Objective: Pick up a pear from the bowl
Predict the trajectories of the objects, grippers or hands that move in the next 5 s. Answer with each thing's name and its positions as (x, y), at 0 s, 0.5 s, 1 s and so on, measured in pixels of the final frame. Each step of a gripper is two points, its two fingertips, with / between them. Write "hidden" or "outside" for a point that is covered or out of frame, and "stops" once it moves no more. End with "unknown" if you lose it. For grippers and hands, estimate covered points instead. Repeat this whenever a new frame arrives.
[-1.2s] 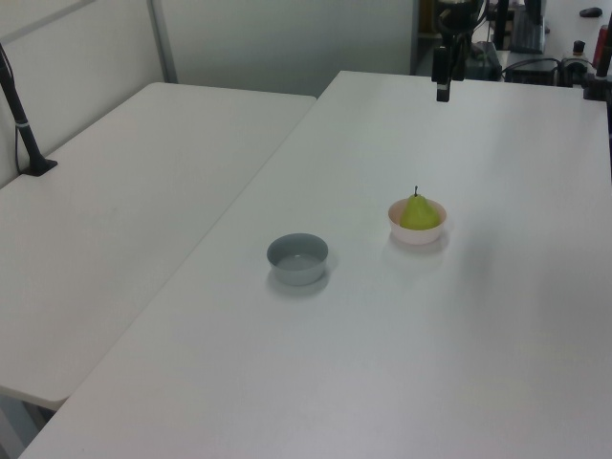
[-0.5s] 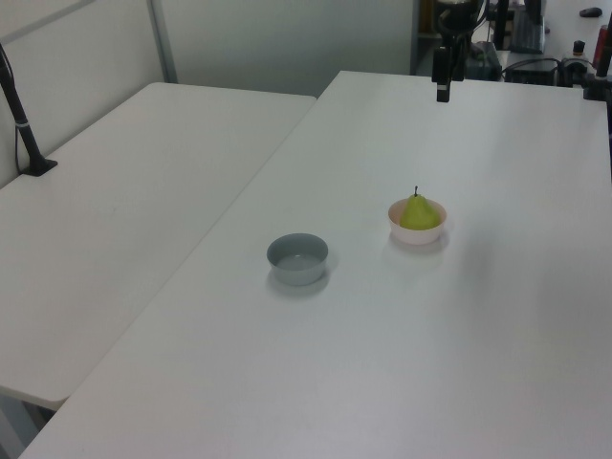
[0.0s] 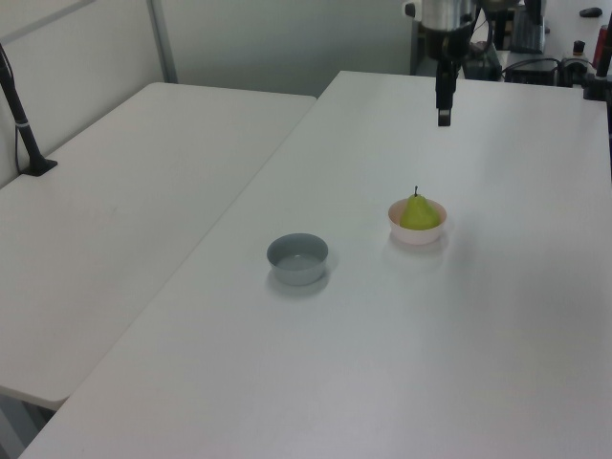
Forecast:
green pear: (419, 216) (419, 216) (419, 216) (419, 216) (419, 216) (418, 205) (424, 162) (432, 122) (431, 133) (426, 165) (424, 174)
gripper: (448, 103)/(445, 124) (430, 167)/(432, 191) (420, 201)/(423, 224) (418, 206)/(421, 229) (418, 210)/(420, 228) (415, 203)/(418, 221) (424, 157)/(423, 174) (436, 109)/(431, 124) (430, 134)/(423, 149) (431, 161)/(424, 176) (428, 166)/(420, 182)

